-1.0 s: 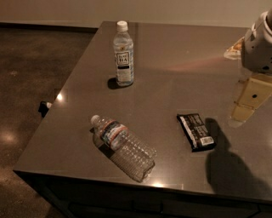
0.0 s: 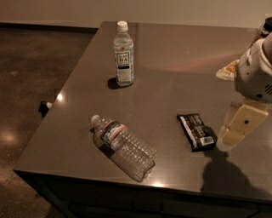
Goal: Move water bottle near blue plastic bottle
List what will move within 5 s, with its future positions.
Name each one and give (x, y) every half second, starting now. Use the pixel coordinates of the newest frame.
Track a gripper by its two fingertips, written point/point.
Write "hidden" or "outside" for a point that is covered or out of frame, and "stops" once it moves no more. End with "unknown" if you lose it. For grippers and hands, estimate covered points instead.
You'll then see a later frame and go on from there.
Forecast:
clear water bottle with red-trimmed label: (125, 144) (125, 144) (125, 144) (125, 144) (125, 144) (123, 141) (119, 134) (115, 123) (113, 106) (109, 96) (108, 87)
robot gripper: (221, 148)/(218, 75) (199, 171)/(201, 92) (169, 191)/(175, 107) (138, 194)/(152, 113) (127, 189)/(143, 118) (122, 179)/(138, 122) (124, 161)/(135, 126) (124, 142)/(132, 122) (122, 122)/(128, 104) (117, 110)/(124, 93) (116, 100)/(122, 84)

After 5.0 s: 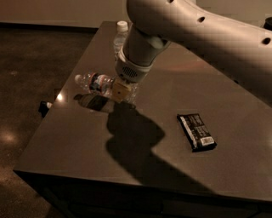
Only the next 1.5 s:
clear water bottle with red-trimmed label: (108, 87) (117, 85) (124, 89) (128, 92)
robot gripper: (116, 100)/(122, 84) (123, 98)/(130, 81) (130, 106)/(140, 79) (133, 112)/(145, 75)

